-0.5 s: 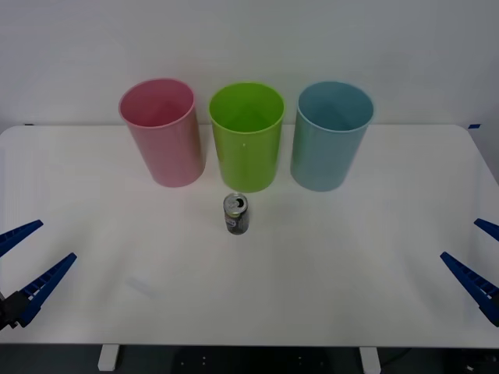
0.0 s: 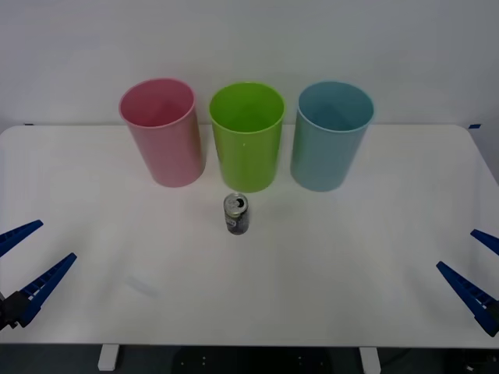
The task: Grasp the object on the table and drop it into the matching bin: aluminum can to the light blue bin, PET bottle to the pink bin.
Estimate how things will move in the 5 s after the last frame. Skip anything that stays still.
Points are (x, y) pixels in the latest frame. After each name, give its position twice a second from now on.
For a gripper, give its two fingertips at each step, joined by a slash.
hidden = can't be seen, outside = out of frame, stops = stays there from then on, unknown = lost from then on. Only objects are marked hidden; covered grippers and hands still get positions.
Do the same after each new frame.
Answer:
robot's right gripper: (444, 264)/(474, 234) (415, 266)/(445, 236) (374, 263)/(405, 233) (337, 258)/(372, 226) (300, 253)/(336, 222) (270, 253)/(306, 226) (245, 244)/(280, 219) (226, 237)/(261, 213) (214, 227)/(248, 204) (211, 222)/(246, 199) (223, 215)/(236, 207)

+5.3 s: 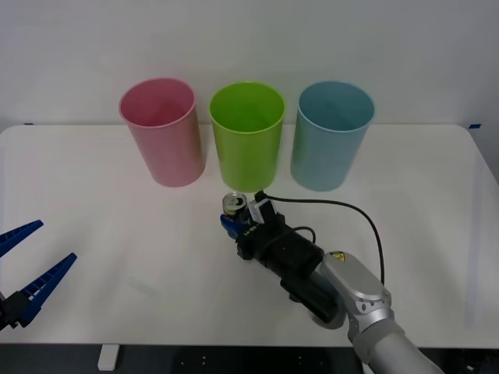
black aluminum soda can: (235, 213) (264, 205) (292, 196) (322, 173) (349, 139) (360, 99) (358, 75) (352, 63) hidden hidden hidden
robot's right gripper: (227, 212)/(230, 210) (242, 203)/(245, 202) (282, 192)/(284, 191) (307, 171)/(310, 170) (335, 130)/(337, 129) (344, 88)/(347, 87) (341, 63)/(344, 63) (338, 59)/(342, 58) (322, 63)/(356, 54) (323, 75)/(359, 64) (333, 117)/(368, 99)

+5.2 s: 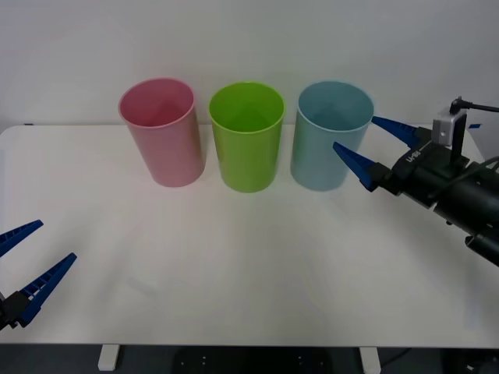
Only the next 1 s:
robot's right gripper: (338, 145)/(372, 122) (353, 214)/(383, 176) (374, 260)/(402, 218)

